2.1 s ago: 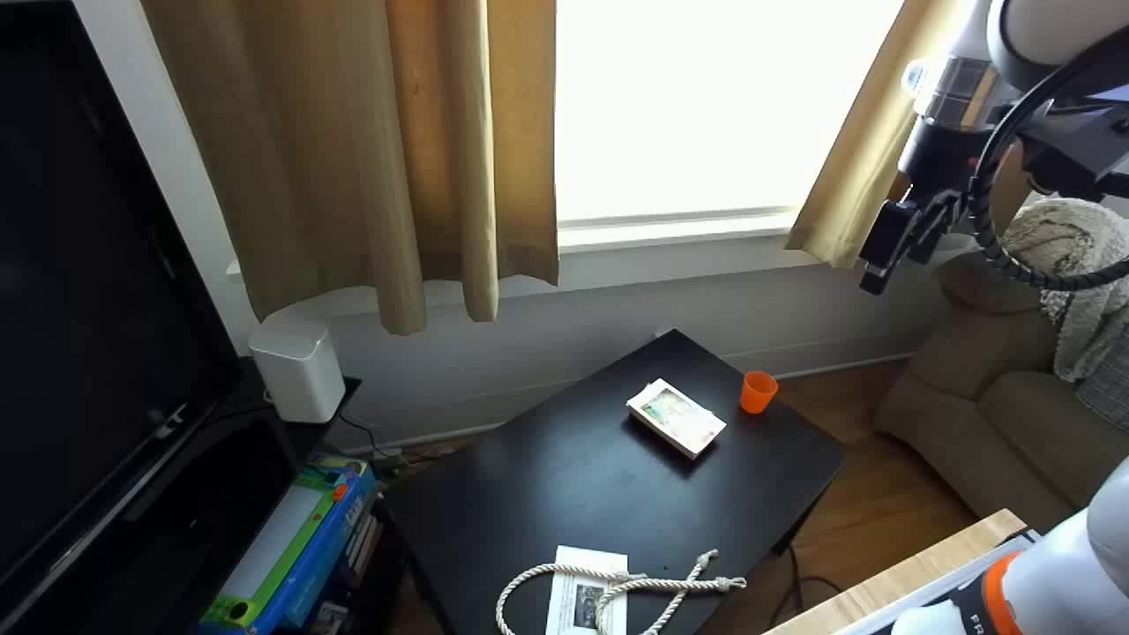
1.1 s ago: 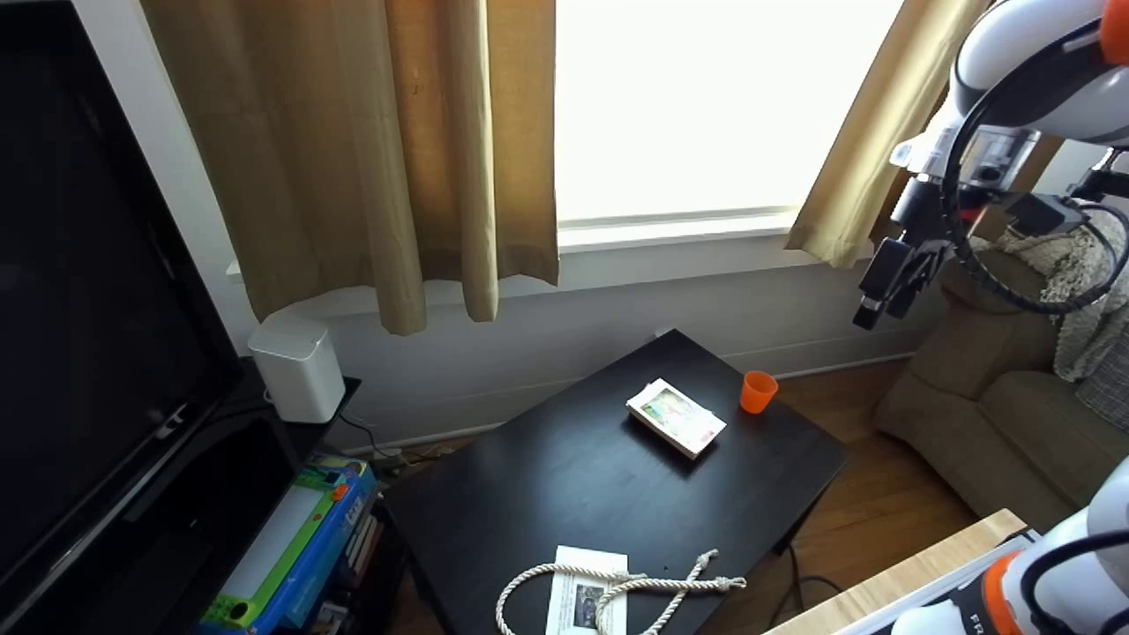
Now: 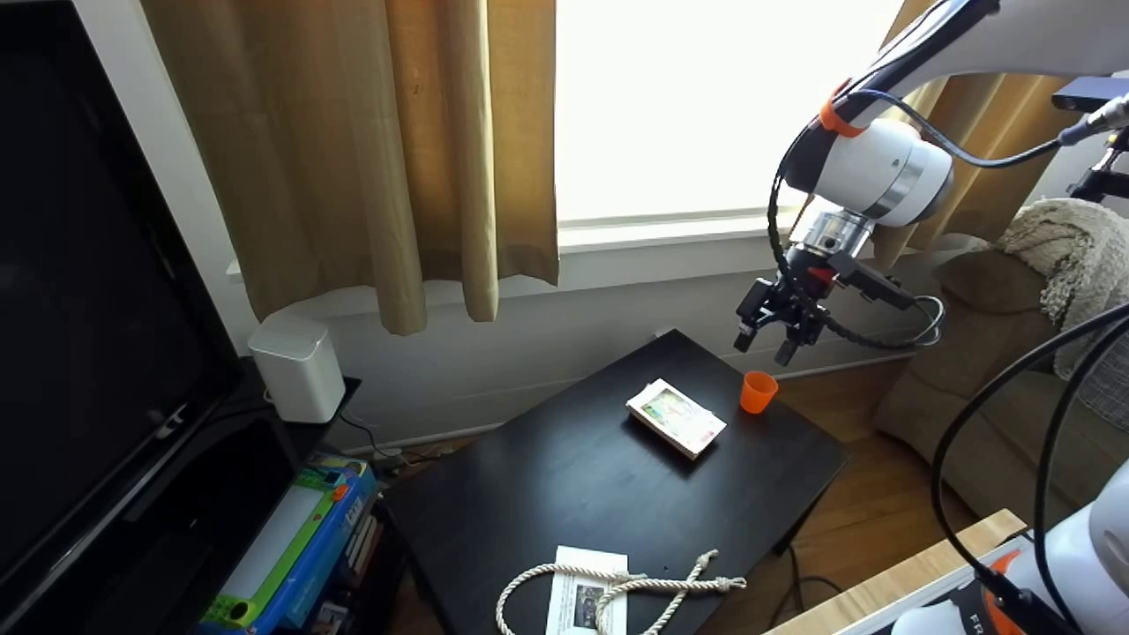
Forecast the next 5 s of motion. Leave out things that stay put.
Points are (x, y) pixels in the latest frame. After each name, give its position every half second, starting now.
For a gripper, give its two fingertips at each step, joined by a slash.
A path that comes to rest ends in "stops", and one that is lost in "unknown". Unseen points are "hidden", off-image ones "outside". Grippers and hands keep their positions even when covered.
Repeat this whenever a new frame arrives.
gripper: (780, 364)/(743, 353) (787, 371)/(746, 359) (786, 409)/(749, 398) (770, 427)/(735, 416) (768, 424)/(733, 412) (762, 434)/(728, 424) (752, 440)/(720, 432) (734, 437)/(703, 429) (724, 438)/(698, 430) (717, 433)/(701, 427) (715, 434)/(715, 434)

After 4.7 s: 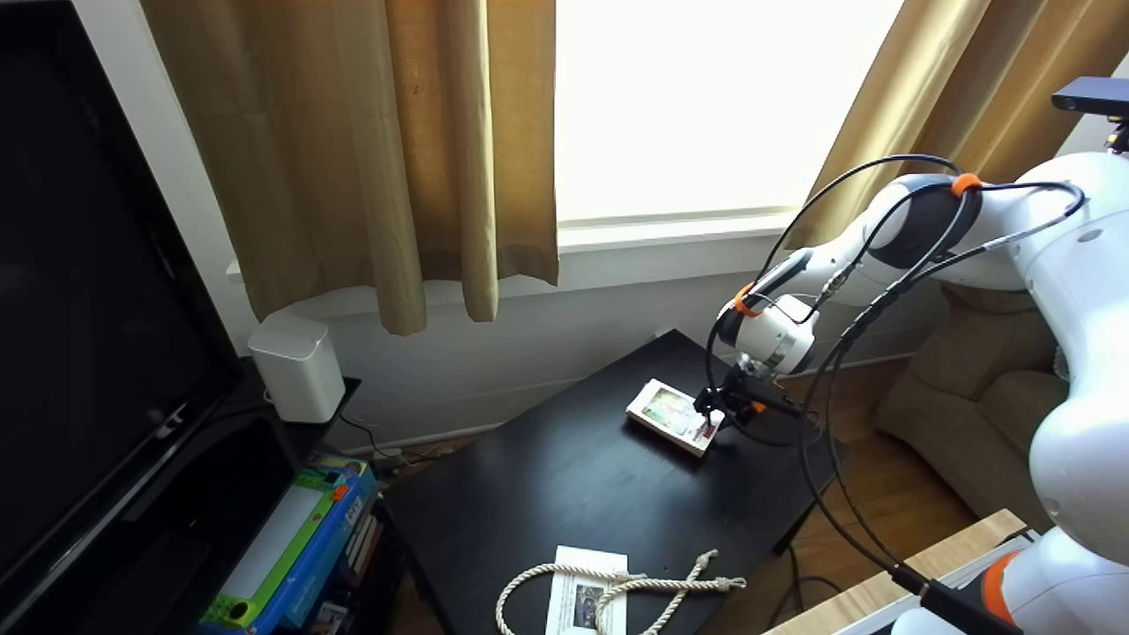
white paperback book: (676, 416) (672, 416) (665, 416) (651, 423) (642, 426) (636, 428) (635, 429) (635, 429) (635, 429) (635, 429) (630, 441)
gripper: (717, 433)/(706, 429) (715, 433)/(715, 433) (709, 435)/(709, 435) (696, 444)/(696, 444) (683, 452)/(683, 452) (677, 459)/(677, 459) (679, 422)/(662, 424) (653, 420)/(649, 421) (639, 442)/(639, 442) (639, 458)/(639, 458) (640, 479)/(639, 479)

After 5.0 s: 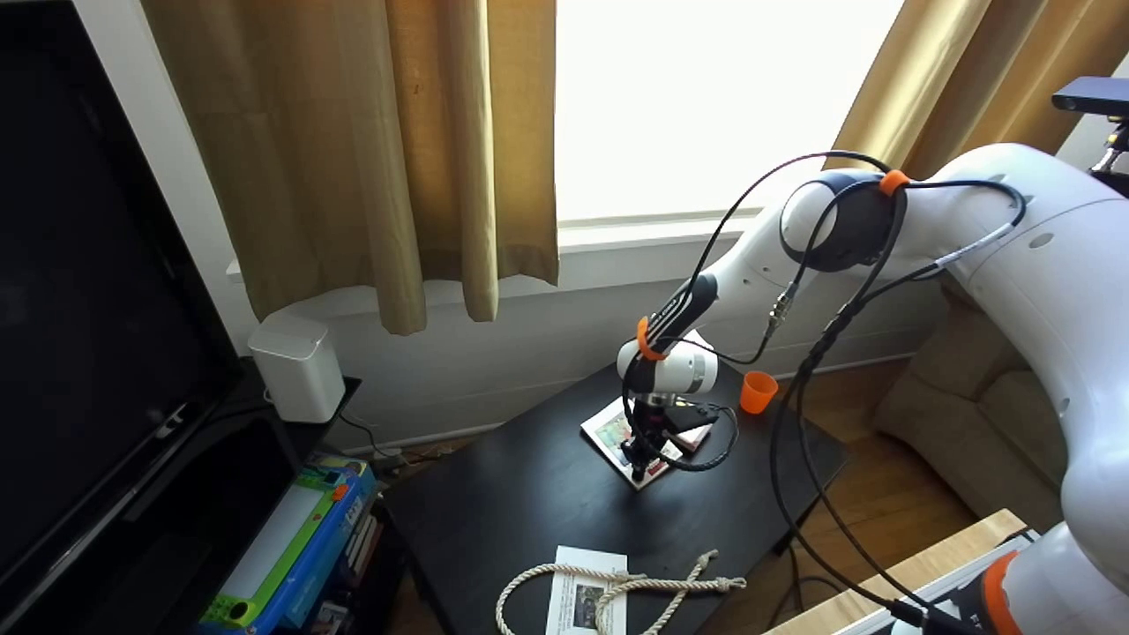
gripper: (640, 479)/(639, 479) (644, 496)/(644, 496) (645, 464)/(640, 467) (693, 420)/(673, 427) (738, 415)/(710, 416) (747, 426)/(720, 426) (744, 423)/(717, 421) (732, 428)/(705, 424) (723, 431)/(696, 424) (714, 429)/(696, 424) (711, 425)/(701, 421)

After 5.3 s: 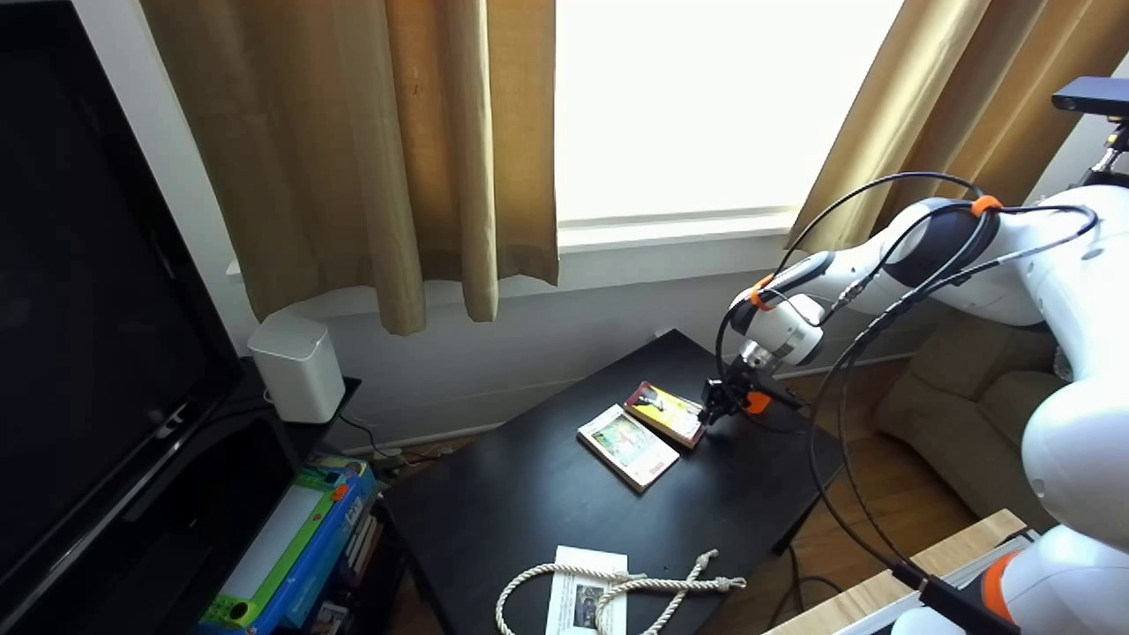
yellow paperback book: (667, 415) (666, 412) (663, 409) (650, 411) stops
gripper: (711, 424)/(703, 421) (711, 420)/(704, 417) (710, 414)/(704, 411) (701, 407)/(695, 403) (689, 406)/(683, 402) (692, 394)/(673, 384) (671, 389)/(648, 380) (662, 389)/(639, 384) (662, 385)/(640, 382) (658, 394)/(637, 392) (657, 396)/(635, 395)

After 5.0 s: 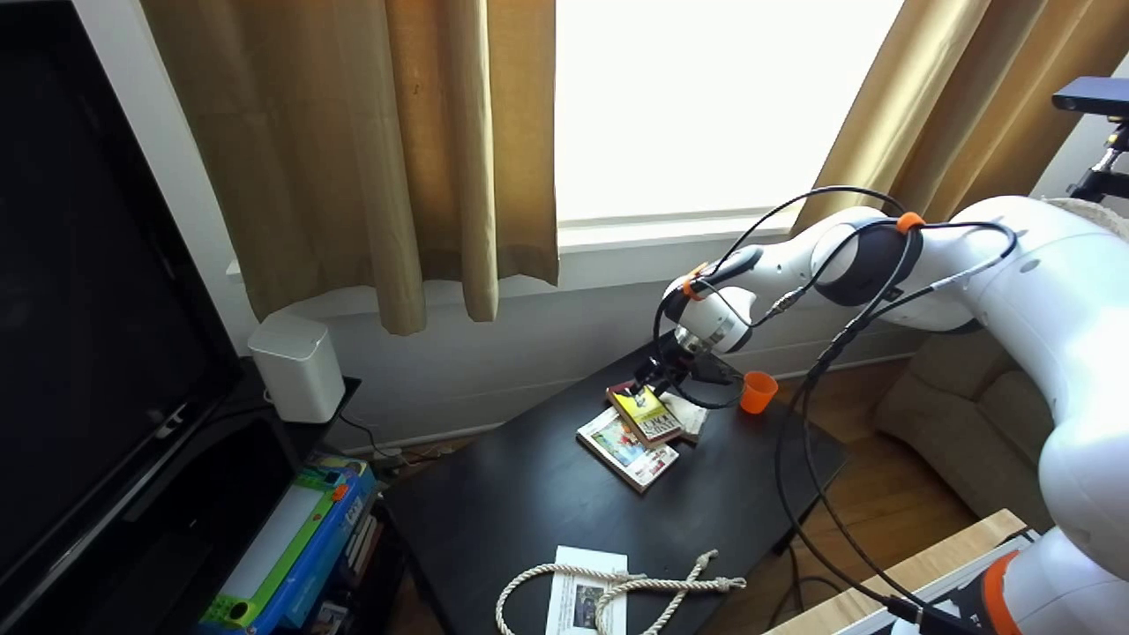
yellow paperback book: (644, 415) (637, 421) (633, 423) (630, 424) (624, 427) stops
gripper: (657, 396)/(635, 395) (651, 408)/(630, 408) (650, 414)/(629, 416) (647, 417)/(628, 421) (642, 419)/(623, 424) (632, 424)/(614, 431) (636, 414)/(619, 423) (638, 404)/(620, 414) (636, 407)/(621, 414) (630, 424)/(626, 425) (626, 438)/(626, 438)

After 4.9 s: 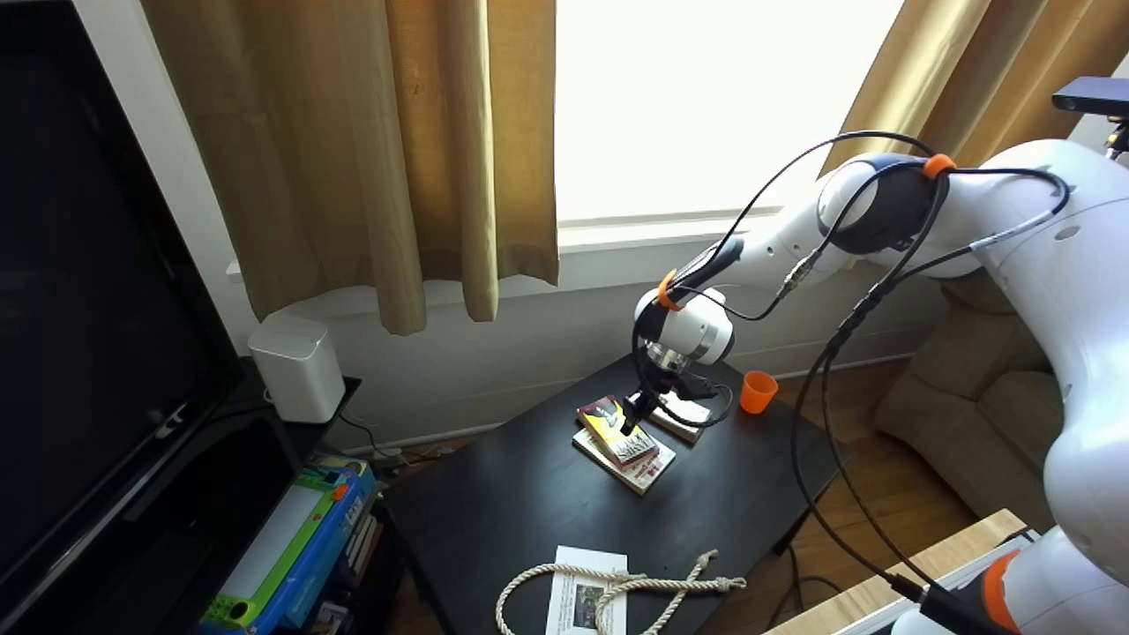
gripper: (627, 434)/(627, 434) (617, 446)/(616, 446) (617, 454)/(617, 454) (621, 459)/(621, 459) (634, 470)/(634, 470) (634, 464)/(633, 464) (643, 419)/(637, 419) (670, 400)/(650, 406) (676, 403)/(656, 419) (678, 402)/(661, 426) (679, 406)/(665, 427)

